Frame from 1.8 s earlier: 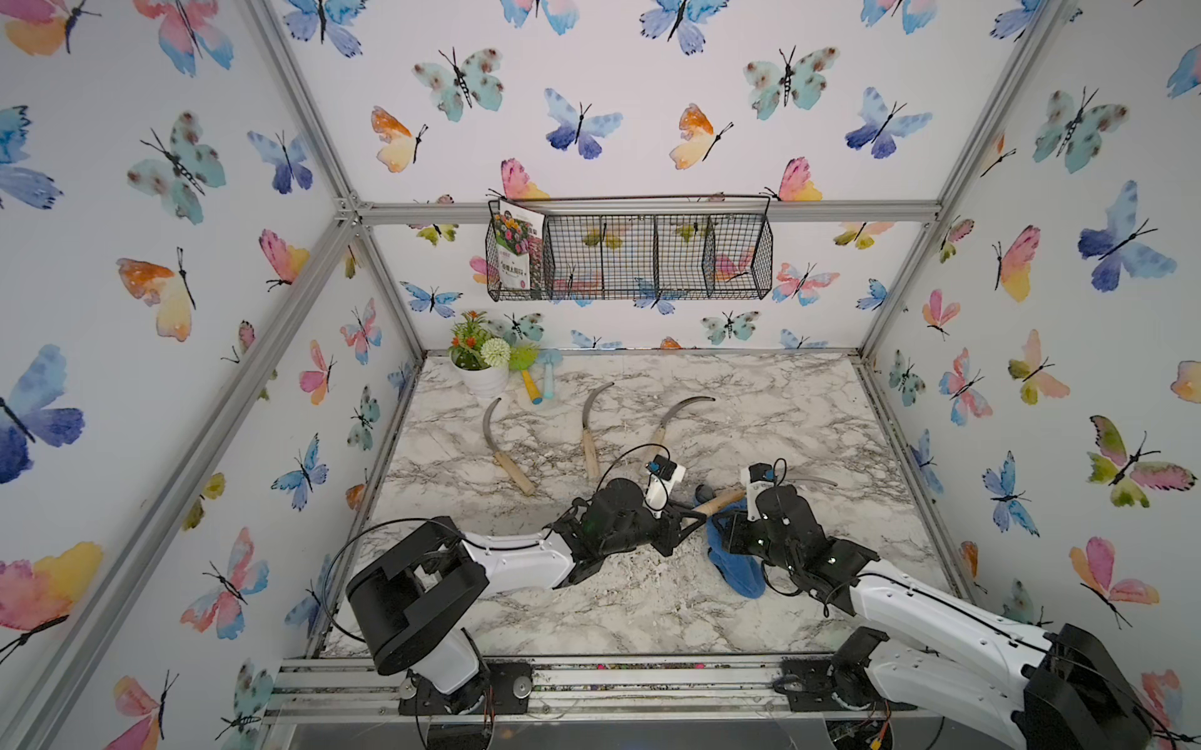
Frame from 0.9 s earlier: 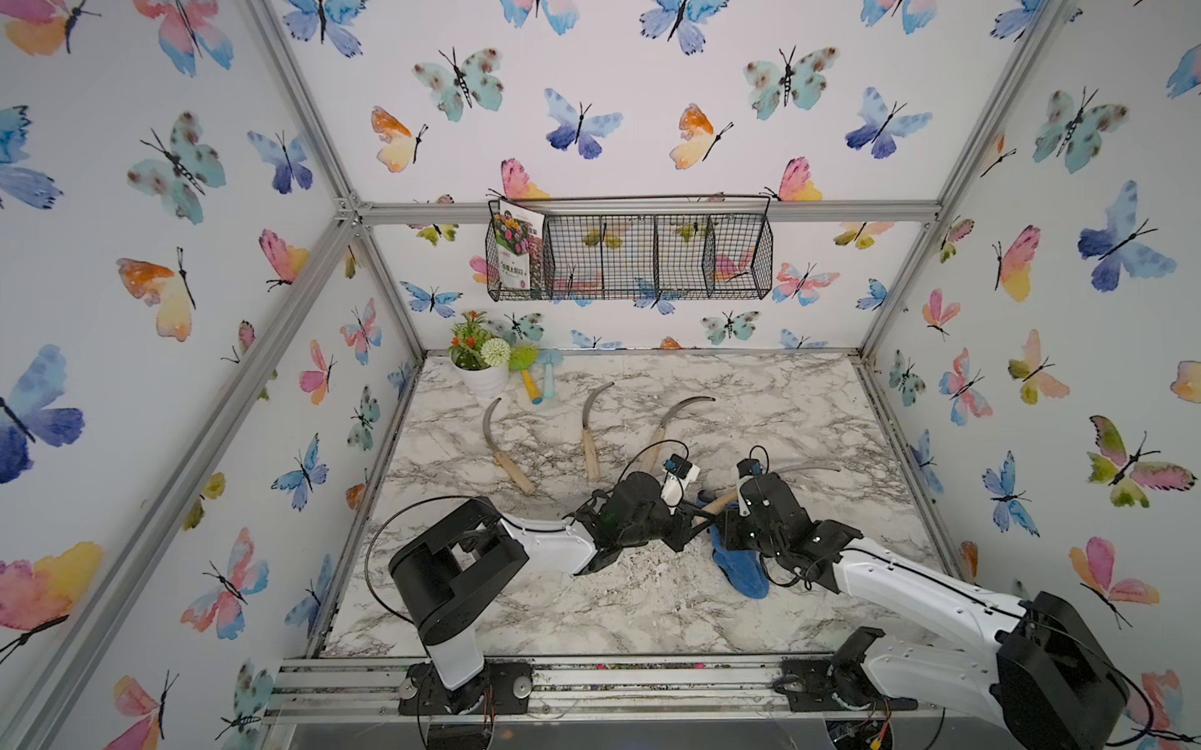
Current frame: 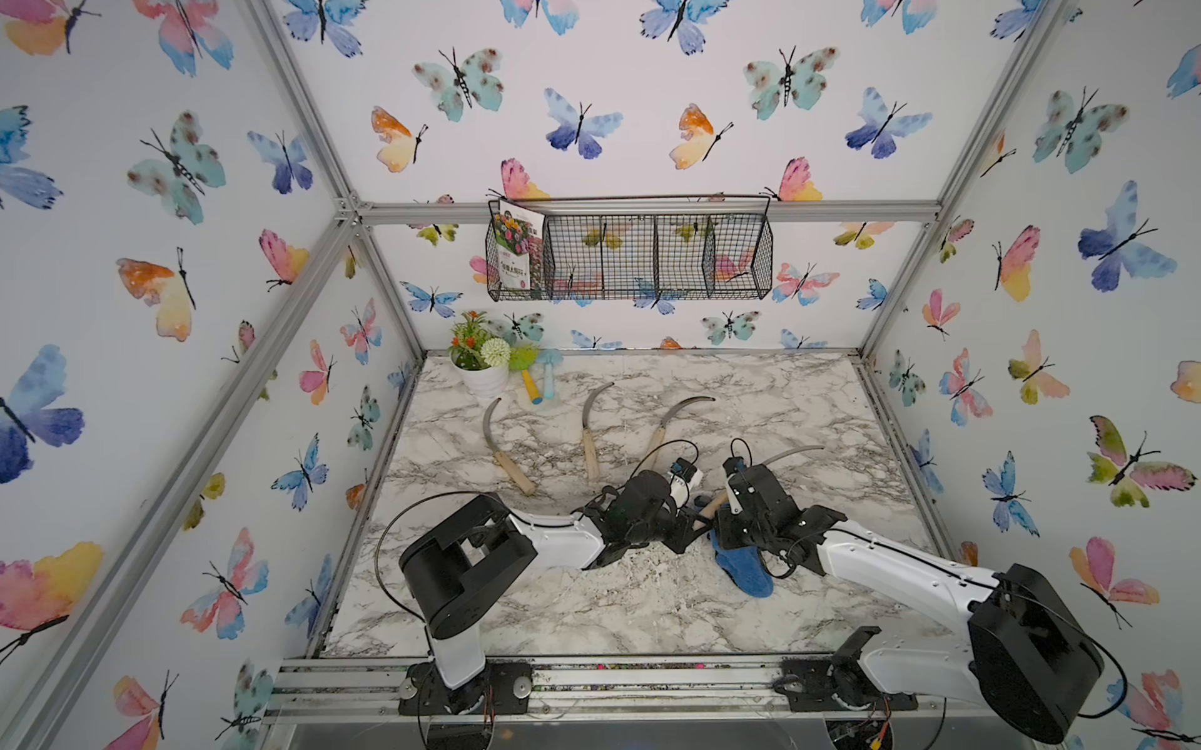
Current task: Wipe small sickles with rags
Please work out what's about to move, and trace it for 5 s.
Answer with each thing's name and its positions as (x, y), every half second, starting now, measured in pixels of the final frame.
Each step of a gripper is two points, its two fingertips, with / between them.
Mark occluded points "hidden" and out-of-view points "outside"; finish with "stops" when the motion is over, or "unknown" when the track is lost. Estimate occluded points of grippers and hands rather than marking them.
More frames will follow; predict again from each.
small sickle with wooden handle: (741, 478) (725, 461) (709, 446) (692, 433) (685, 425) (696, 422) (704, 423) stops
blue rag: (739, 547) (729, 530) (718, 517) (706, 510) (694, 514) (685, 534) (684, 540) stops
robot's left gripper: (704, 524)/(711, 529) (701, 530)/(708, 535) (688, 506)/(695, 511) (668, 495)/(674, 499) (669, 478)/(675, 482) (682, 483)/(688, 488) (694, 486)/(700, 491) (695, 484)/(701, 490) (698, 484)/(705, 490) (699, 489)/(705, 495) (686, 493)/(694, 499)
robot's right gripper: (712, 520)/(716, 519) (708, 519)/(712, 518) (691, 480)/(695, 479) (691, 486)/(694, 485) (666, 506)/(669, 504) (669, 513)/(670, 511) (667, 513)/(669, 511) (663, 510)/(665, 509) (665, 511)/(667, 510) stops

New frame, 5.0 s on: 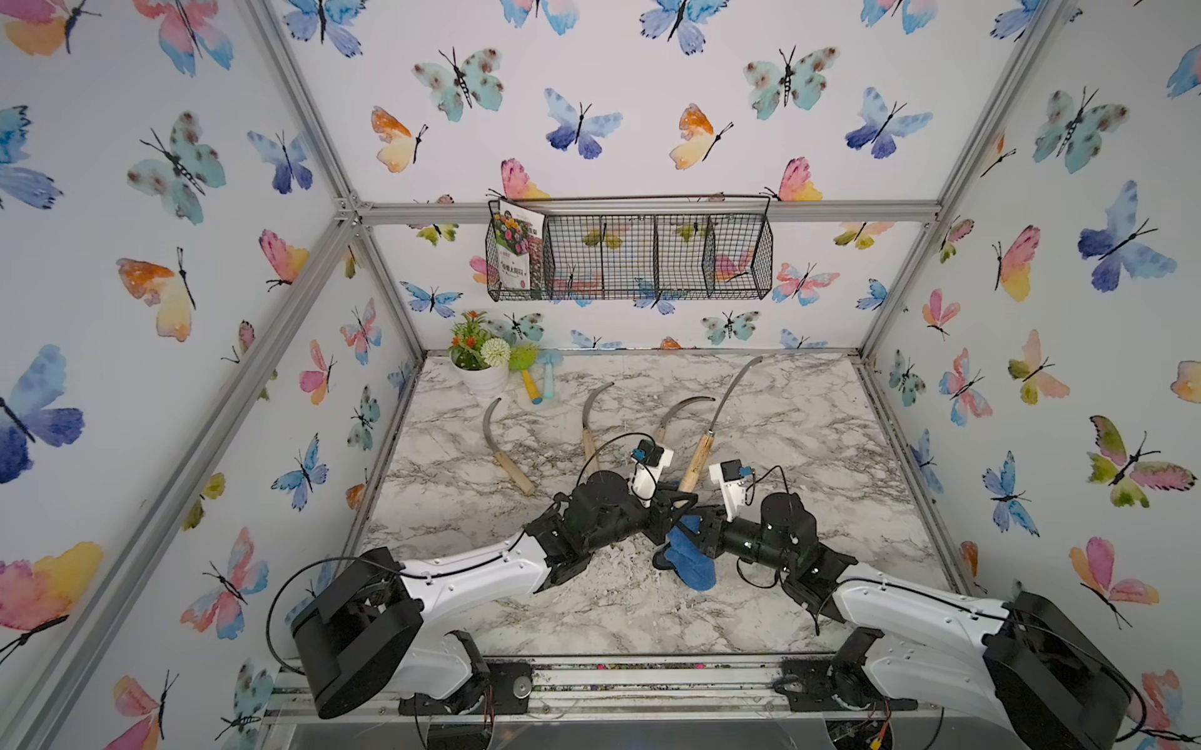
small sickle with wooden handle: (711, 429) (706, 446) (707, 450) (709, 450) (712, 450) (717, 448) (712, 450) (713, 446) (698, 454) stops
blue rag: (687, 546) (690, 532) (691, 531) (694, 524) (699, 519) (705, 513) (705, 519) (708, 523) (698, 499) (709, 508) (714, 514)
robot's left gripper: (686, 493)/(694, 499) (670, 509)/(679, 515) (669, 513)/(678, 519) (670, 513)/(679, 519) (668, 510)/(677, 516) (678, 499)/(687, 505) (671, 505)/(680, 511) (671, 499)/(680, 504) (657, 507)/(666, 513) stops
robot's right gripper: (673, 511)/(675, 510) (681, 503)/(683, 503) (679, 502)/(681, 502) (695, 471)/(697, 471) (675, 503)/(677, 503) (698, 476)/(699, 477) (685, 502)/(687, 503) (694, 498)/(696, 498) (686, 481)/(688, 481) (684, 513)/(685, 513) (711, 488)/(712, 489)

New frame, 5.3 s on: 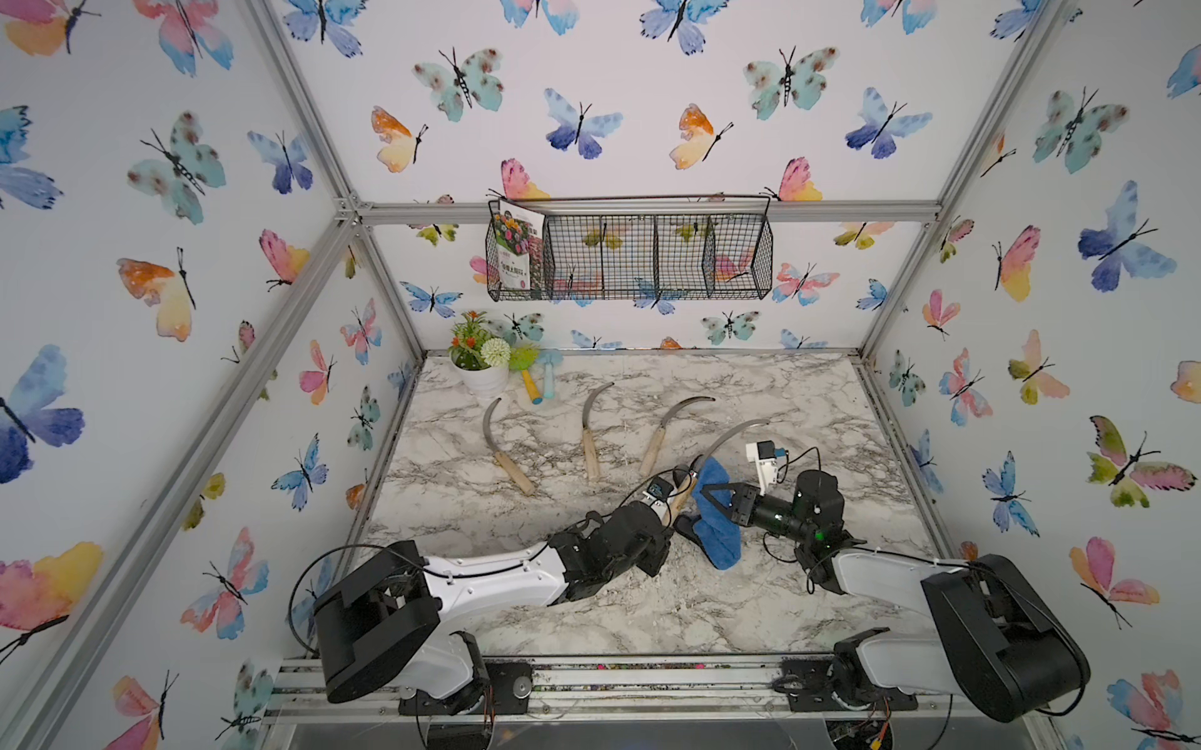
blue rag: (713, 514) (713, 509) (714, 493) (714, 498) (740, 465) (732, 470) (707, 488) (715, 479) (768, 461) (796, 476) (811, 494)
robot's left gripper: (659, 524)/(668, 530) (657, 532)/(666, 538) (661, 540)/(670, 546) (668, 546)/(676, 552) (661, 552)/(670, 558) (659, 554)/(667, 560) (666, 542)/(675, 548) (659, 542)/(668, 548) (650, 547)/(659, 552) (665, 511)/(674, 515) (676, 494)/(684, 499)
robot's right gripper: (702, 489)/(704, 489) (703, 484)/(704, 484) (709, 467)/(711, 467) (703, 481)/(705, 481) (743, 435)/(744, 436) (747, 436)/(748, 437) (692, 478)/(692, 479) (715, 453)/(715, 454) (775, 438)/(774, 439) (802, 440)/(803, 442) (817, 466)/(819, 469)

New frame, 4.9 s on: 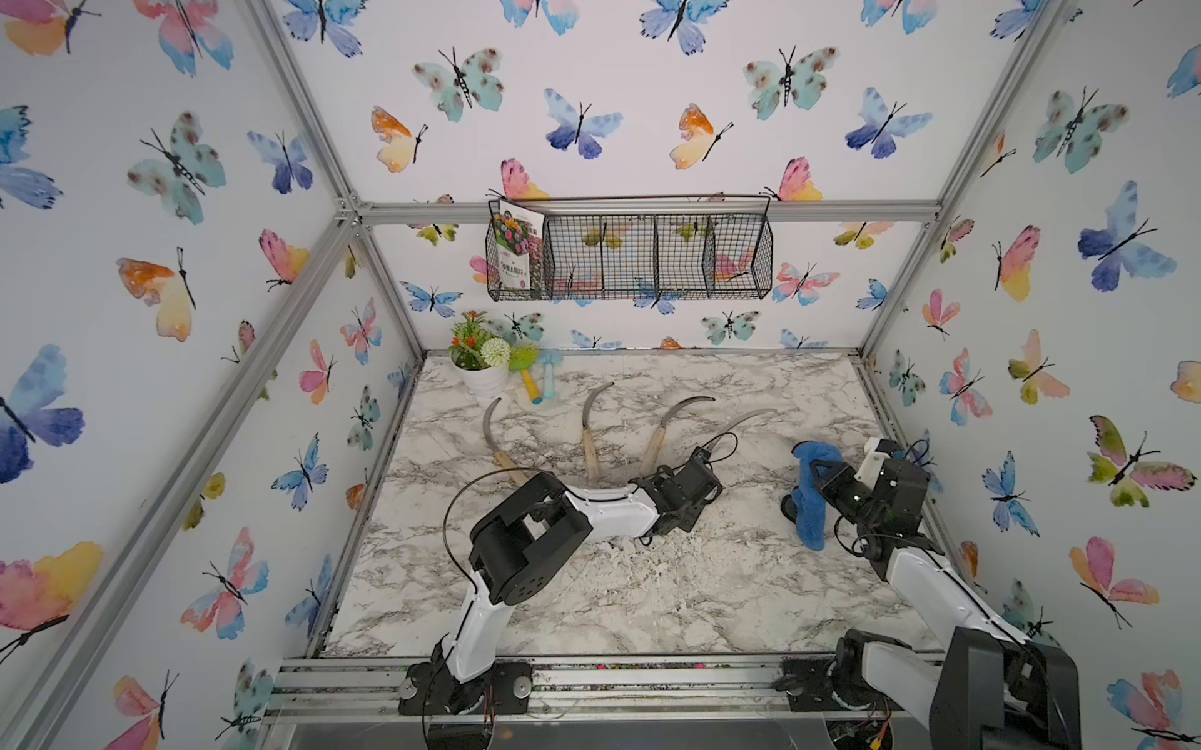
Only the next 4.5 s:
blue rag: (811, 493) (813, 500) (813, 506) (799, 518) (763, 542) (749, 553) (745, 543) stops
robot's left gripper: (675, 495)/(683, 500) (680, 489)/(689, 494) (679, 484)/(695, 494) (630, 444)/(681, 461) (465, 459)/(515, 437) (448, 471)/(495, 444) (437, 476)/(484, 447) (419, 507)/(467, 479) (437, 488)/(484, 474) (458, 465)/(506, 461)
robot's right gripper: (814, 464)/(816, 467) (820, 472)/(822, 475) (818, 478)/(821, 481) (761, 479)/(765, 480) (733, 514)/(737, 514) (714, 510)/(758, 518) (740, 453)/(788, 467) (808, 480)/(858, 493) (799, 450)/(847, 458) (789, 453)/(836, 457)

